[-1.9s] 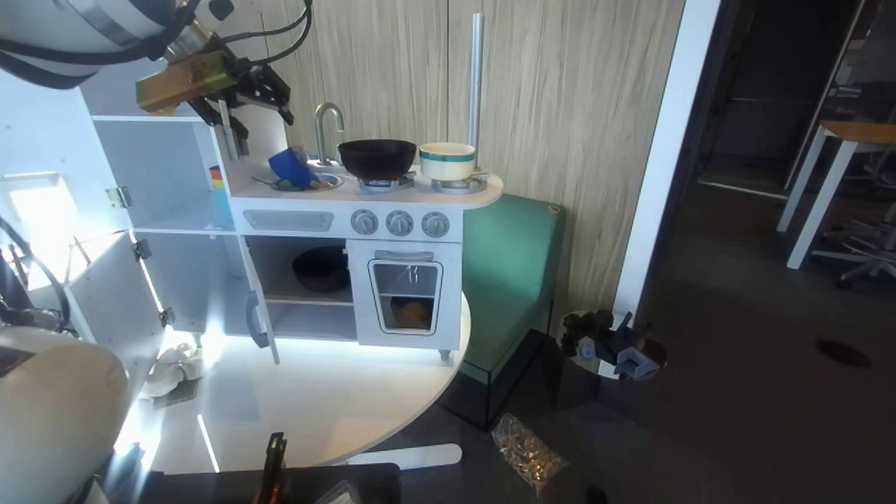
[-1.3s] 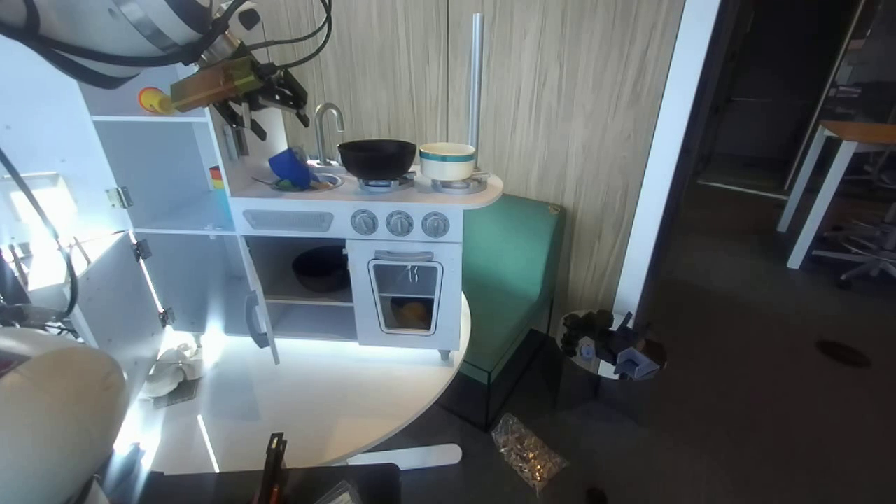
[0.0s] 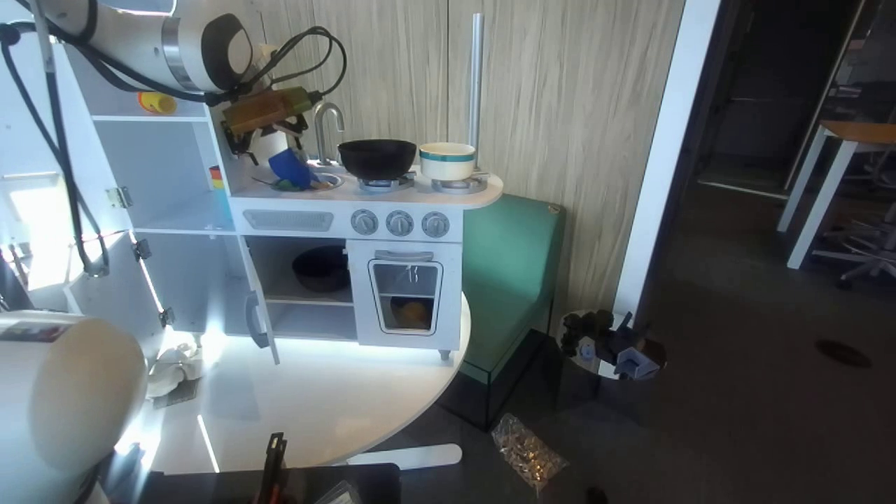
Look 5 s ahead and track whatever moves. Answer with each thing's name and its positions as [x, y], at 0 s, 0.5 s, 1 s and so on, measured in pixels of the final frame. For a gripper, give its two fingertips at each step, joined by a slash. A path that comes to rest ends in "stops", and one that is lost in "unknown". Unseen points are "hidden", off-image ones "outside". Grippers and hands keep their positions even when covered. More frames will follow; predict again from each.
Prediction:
blue plush toy: [291, 168] [291, 168] [291, 168] [291, 168] [292, 170] [293, 171] [294, 172] [295, 170] [295, 157] [302, 144] [270, 129]
gripper: [296, 148]/[257, 163] [307, 151]/[274, 169] [310, 150]/[281, 169] [309, 154]/[282, 172] [306, 154]/[279, 172] [303, 161]/[275, 176] [305, 168]/[277, 180] [299, 173]/[281, 180] [300, 166]/[290, 168] [305, 149]/[297, 151] [296, 137]/[288, 139]

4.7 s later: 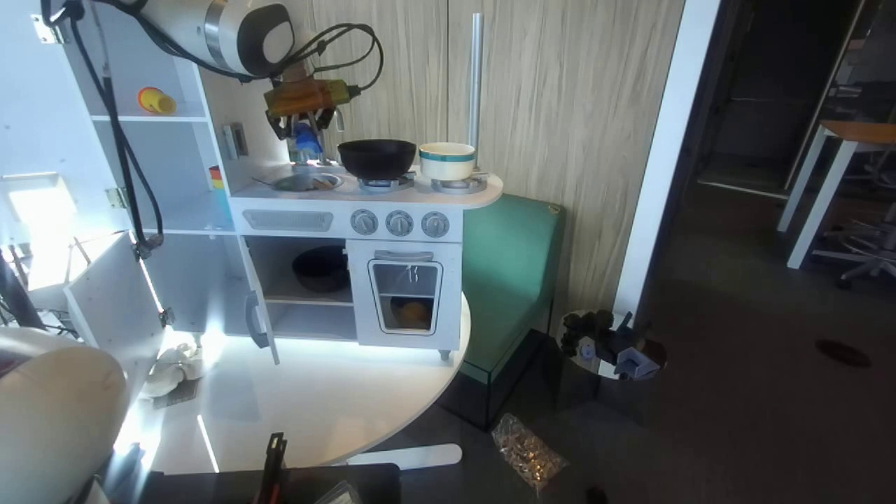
blue plush toy: [307, 140] [238, 119] [166, 126] [146, 122] [134, 116] [132, 106] [137, 95] [155, 95] [163, 96] [172, 98] [145, 99]
yellow play dough tub: [157, 101] [157, 101] [157, 101] [157, 101] [157, 101] [157, 101] [158, 101] [166, 102] [172, 102] [182, 100] [182, 99]
gripper: [313, 145]/[306, 147] [250, 126]/[241, 128] [188, 136]/[176, 138] [139, 132]/[128, 134] [140, 125]/[131, 128] [133, 117]/[124, 121] [142, 97]/[134, 101] [163, 100]/[155, 103] [167, 102]/[162, 105] [182, 101]/[170, 111] [154, 81]/[125, 108]

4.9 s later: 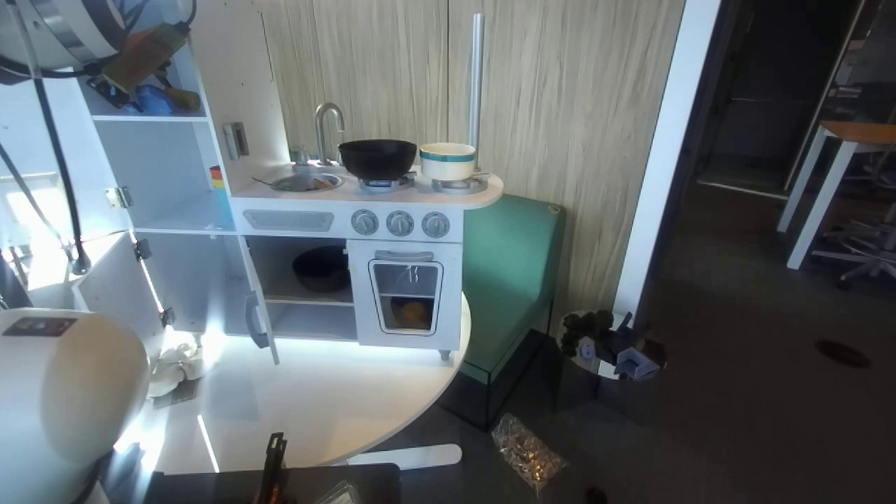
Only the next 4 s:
blue plush toy: [151, 99] [131, 98] [162, 97] [163, 97] [161, 99] [153, 106] stops
gripper: [163, 86]/[138, 109] [149, 65]/[121, 97] [188, 62]/[164, 95] [189, 60]/[166, 95] [175, 48]/[150, 83] [188, 67]/[160, 100] [186, 57]/[158, 91] [158, 44]/[126, 77] [106, 33]/[57, 60]

